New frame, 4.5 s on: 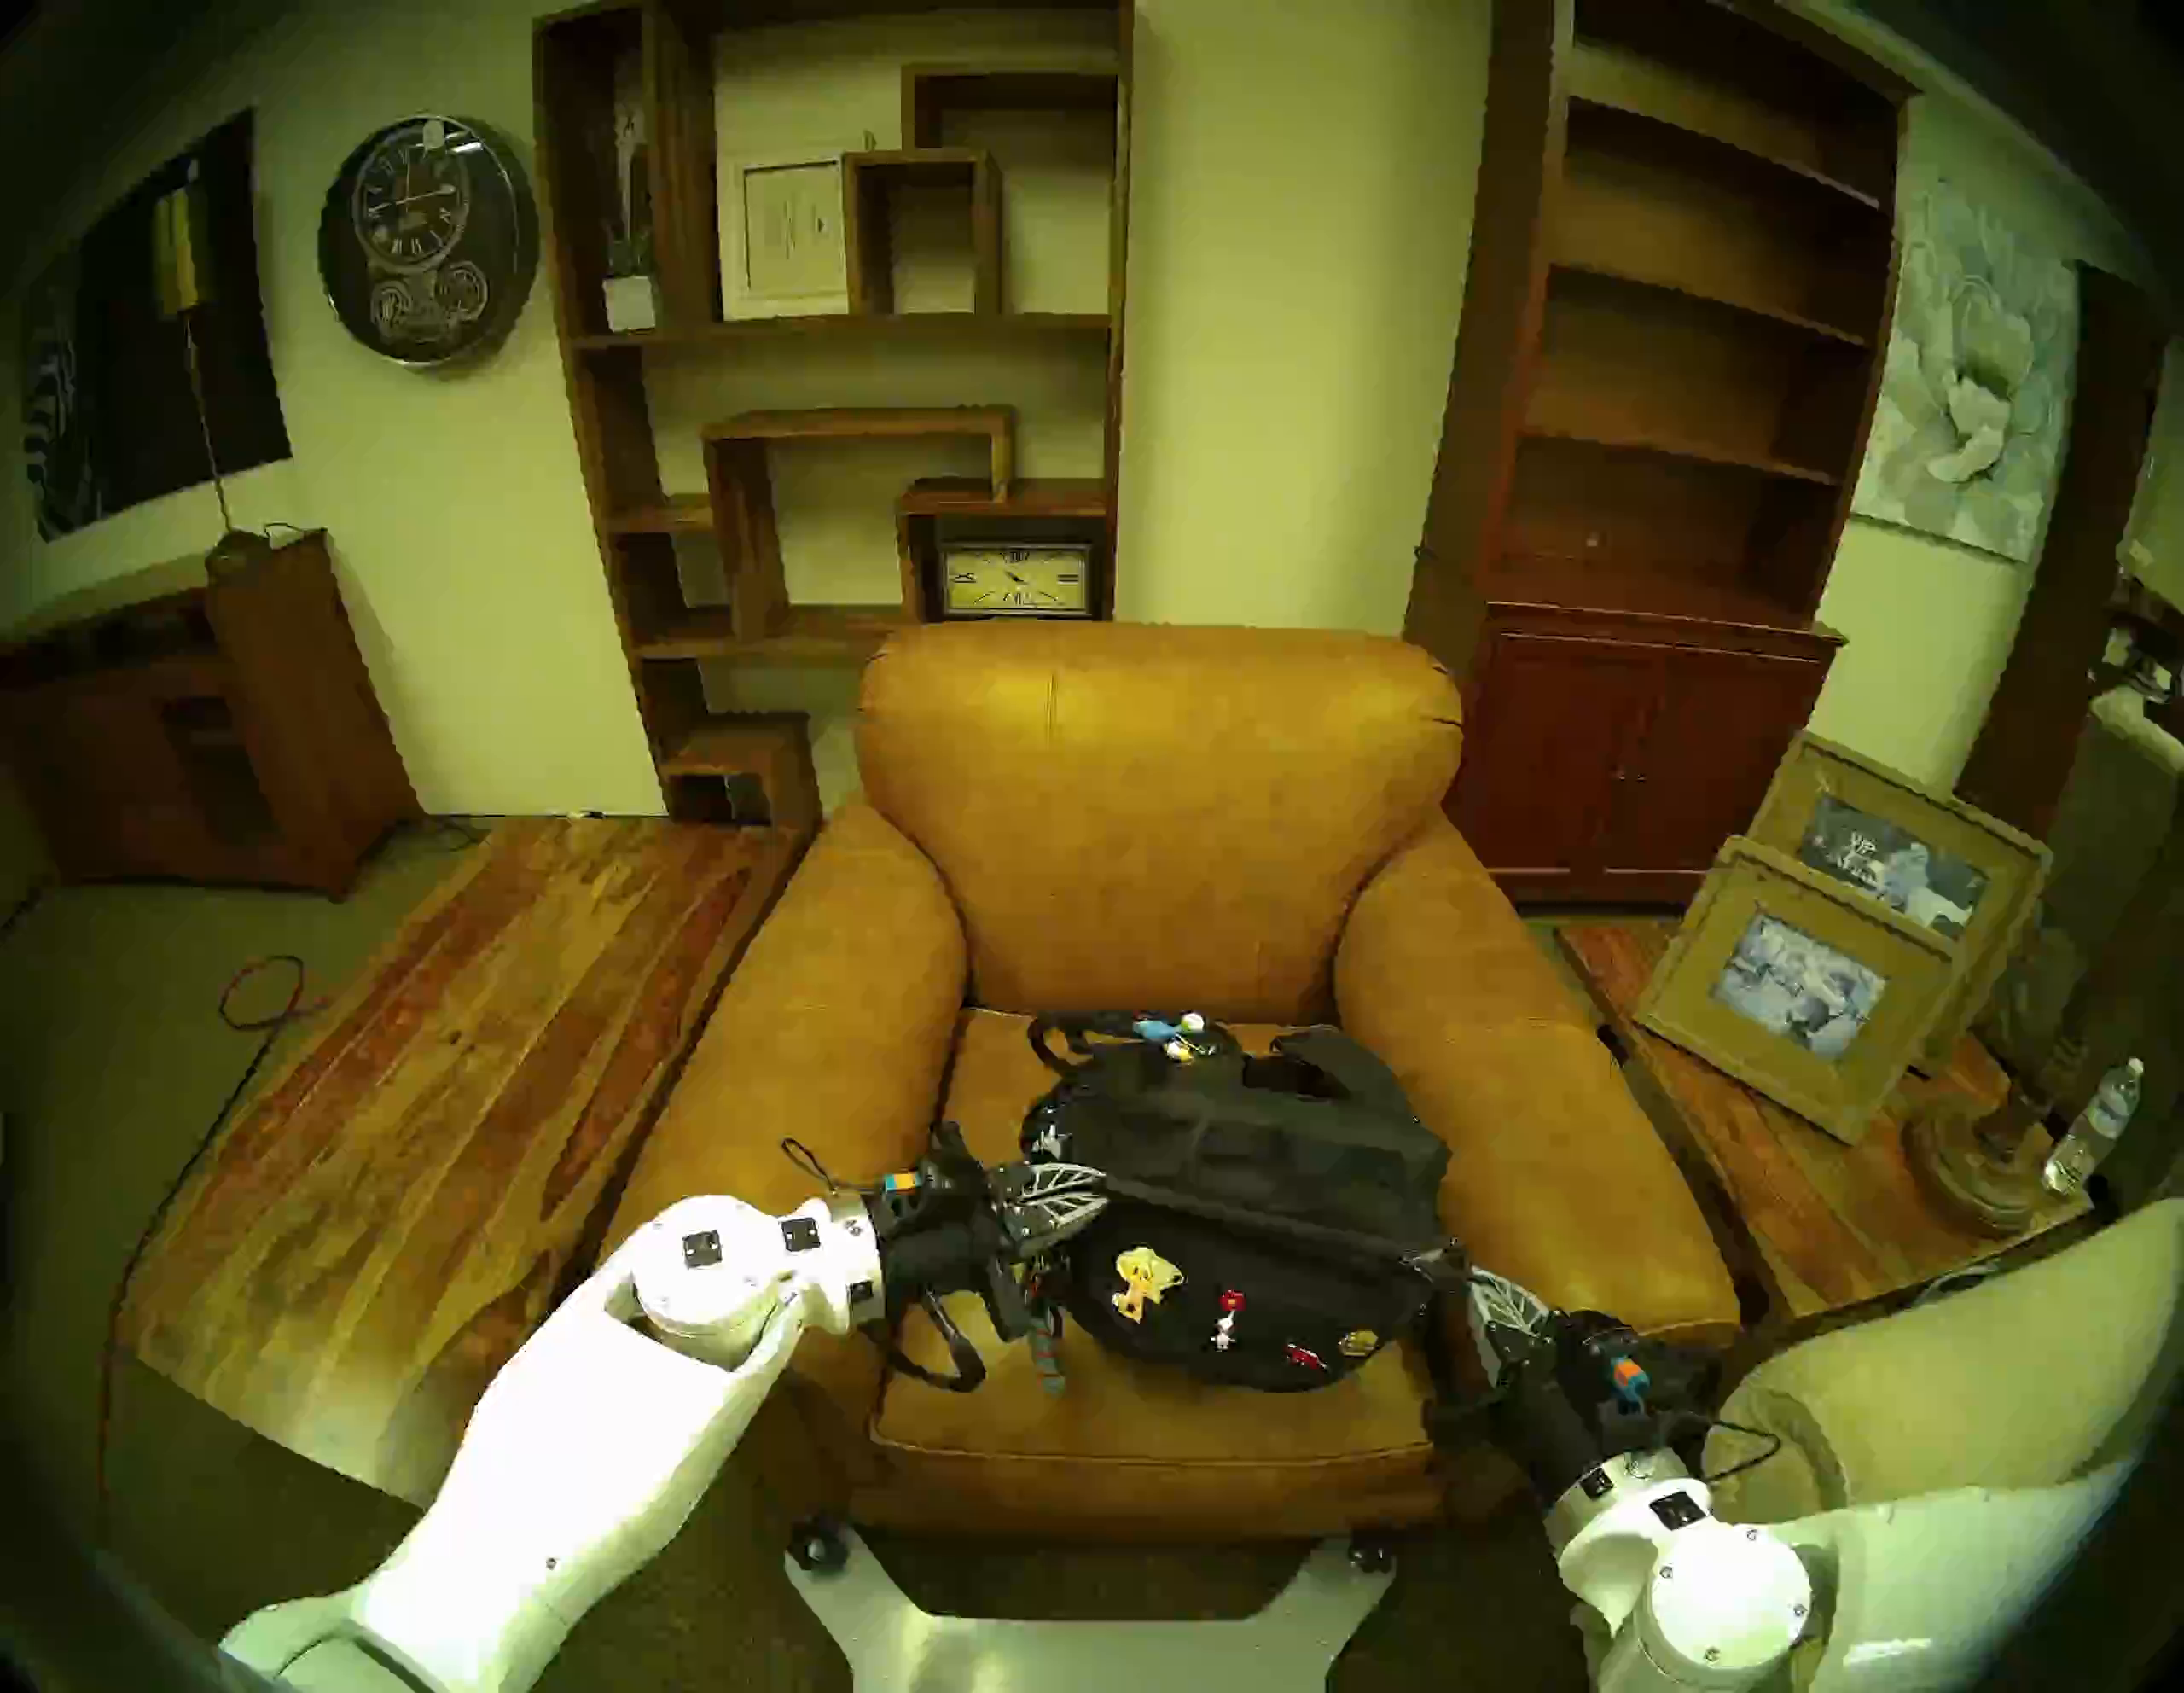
robot's left gripper: [1111, 1175]/[1115, 1183] [1112, 1185]/[1115, 1193] [1113, 1193]/[1117, 1201] [1112, 1176]/[1115, 1184] [1098, 1174]/[1101, 1181] [1092, 1168]/[1096, 1175] [1090, 1164]/[1094, 1171] [1085, 1159]/[1089, 1166] [1056, 1128]/[1060, 1135] [1046, 1099]/[1048, 1102] [1055, 1097]/[1057, 1100]
robot's right gripper: [1475, 1269]/[1471, 1270] [1504, 1290]/[1501, 1291] [1525, 1295]/[1522, 1296] [1528, 1283]/[1525, 1283] [1525, 1279]/[1522, 1280] [1522, 1273]/[1518, 1273] [1511, 1275]/[1507, 1276] [1488, 1279]/[1485, 1279] [1492, 1301]/[1489, 1301] [1541, 1286]/[1475, 1294] [1533, 1271]/[1443, 1294]

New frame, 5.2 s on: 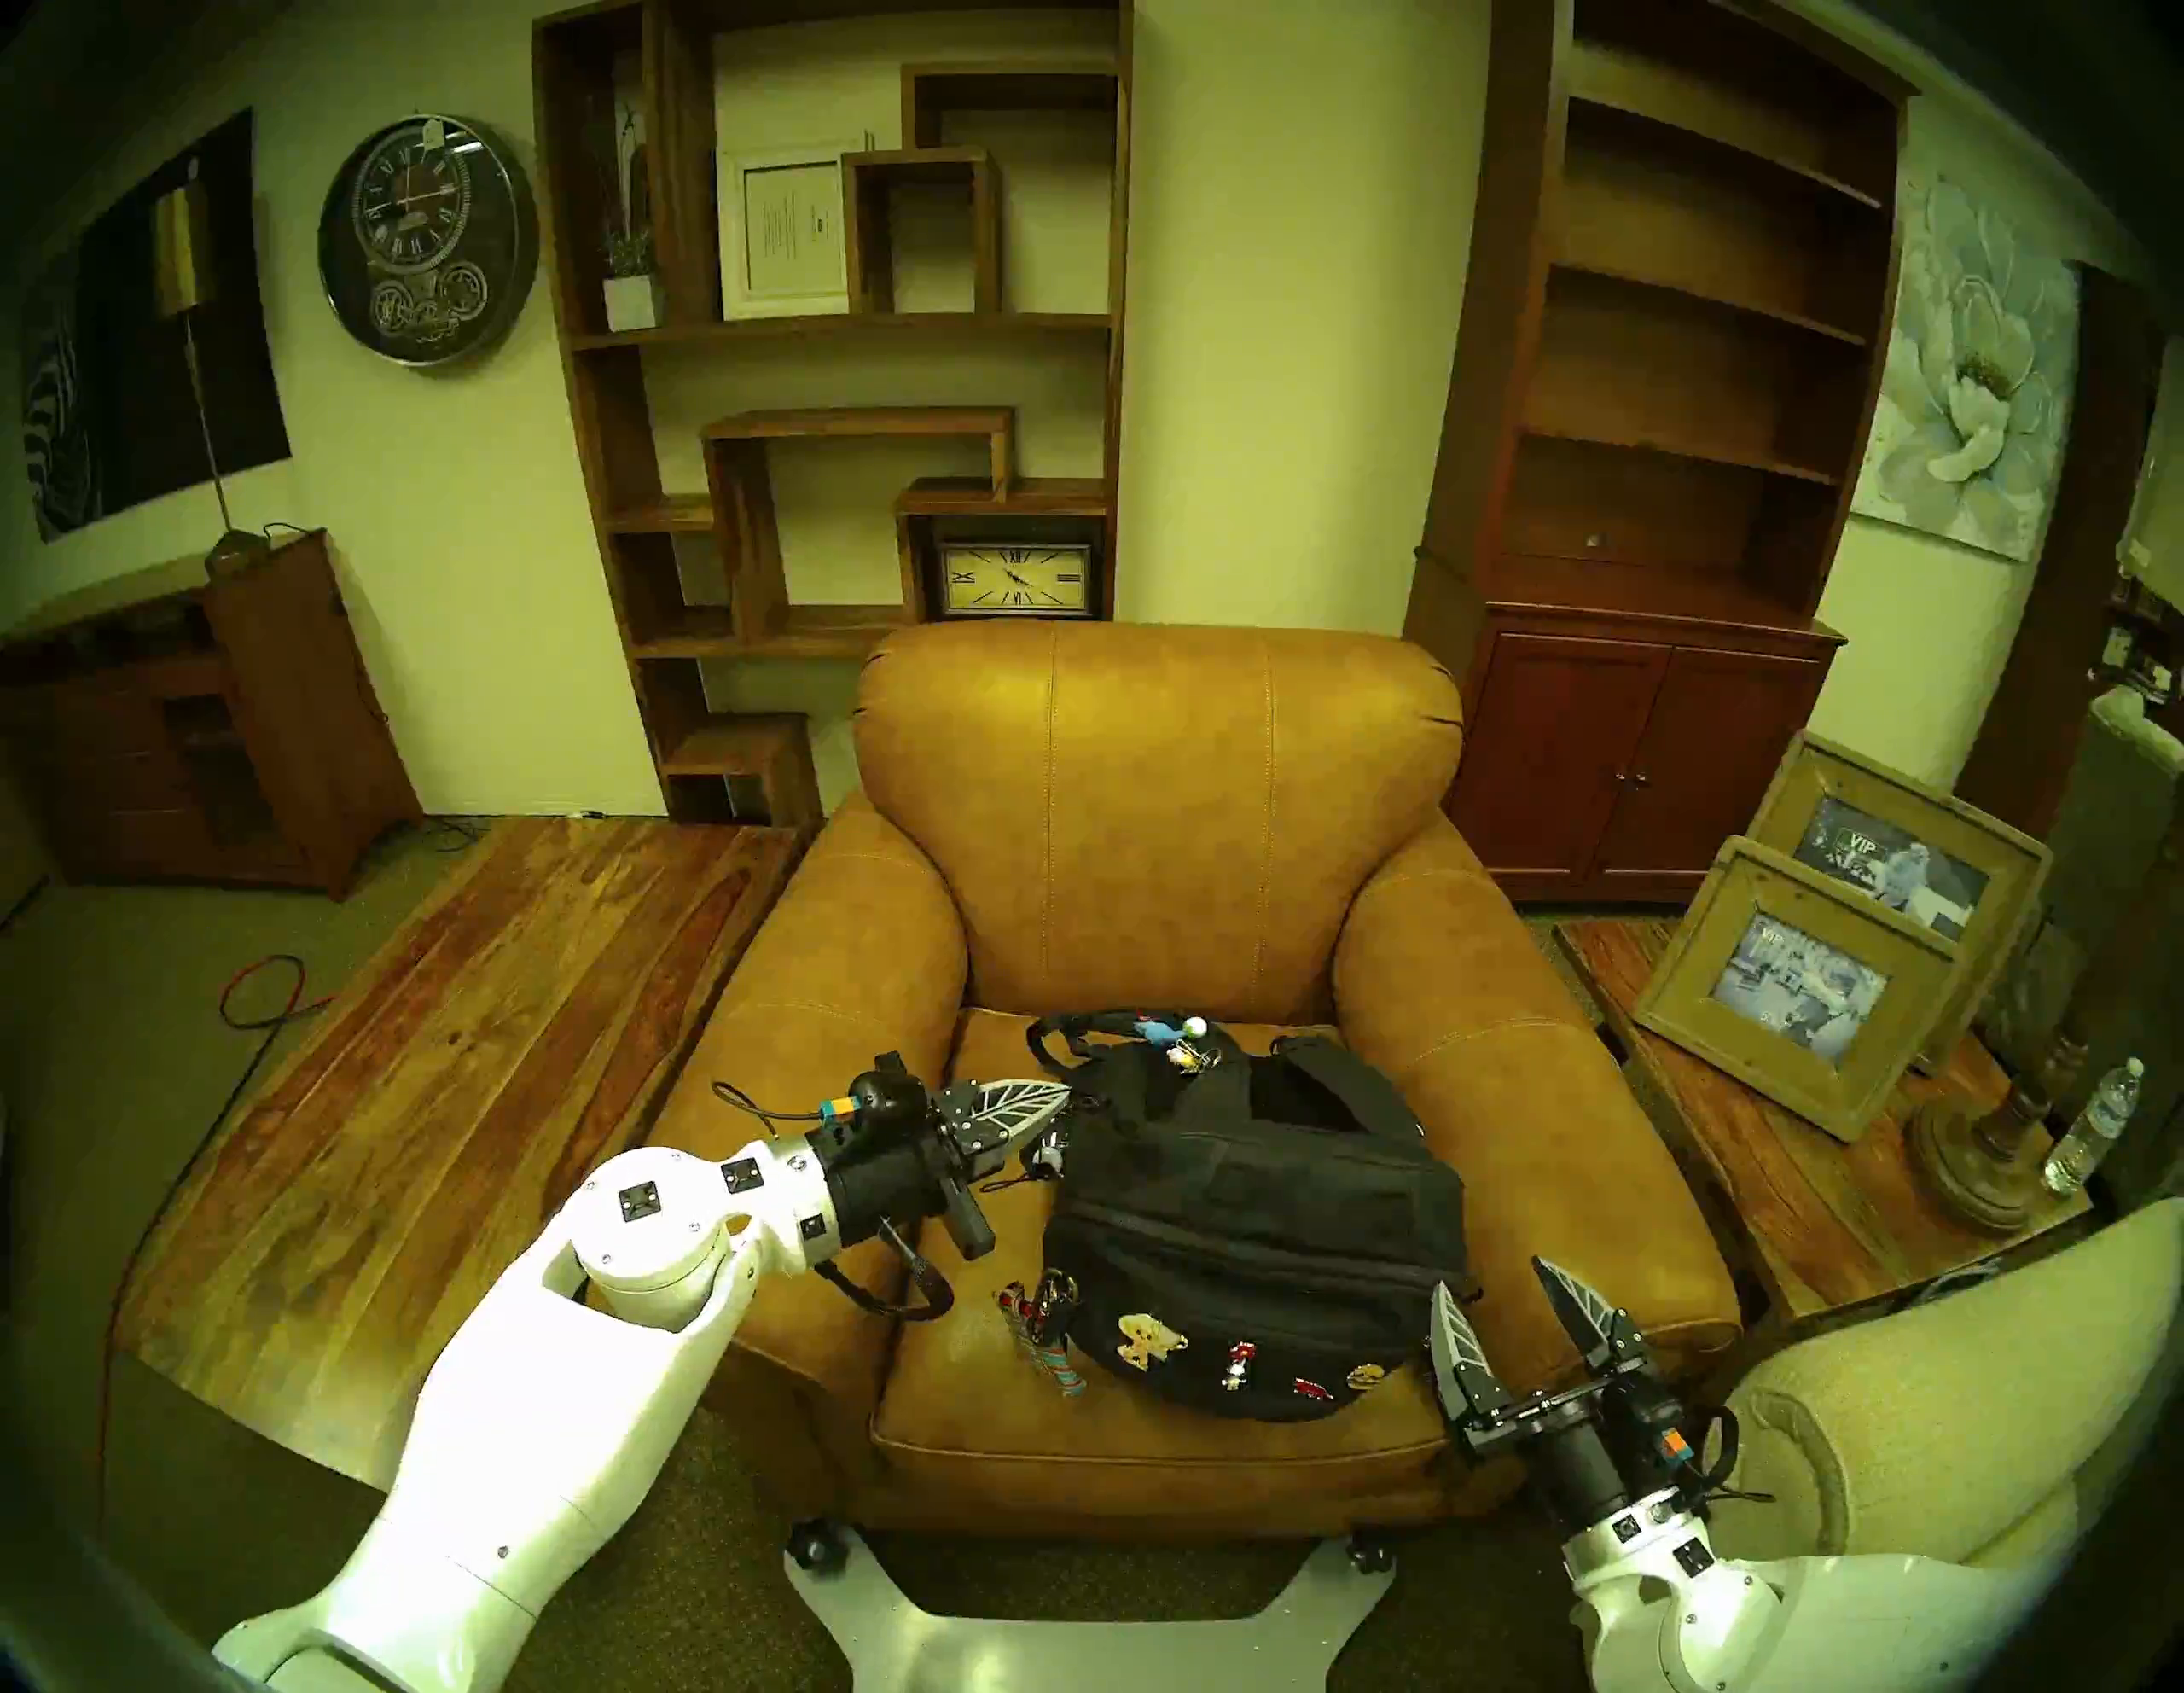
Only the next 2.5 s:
robot's left gripper: [1066, 1088]/[1068, 1091] [1085, 1043]/[1088, 1046] [1033, 1046]/[1037, 1048] [970, 1102]/[974, 1103] [969, 1166]/[972, 1167] [968, 1174]/[971, 1175]
robot's right gripper: [1526, 1253]/[1434, 1278] [1546, 1180]/[1451, 1194] [1571, 1219]/[1481, 1199] [1558, 1334]/[1468, 1298] [1533, 1361]/[1439, 1328] [1520, 1357]/[1421, 1328]

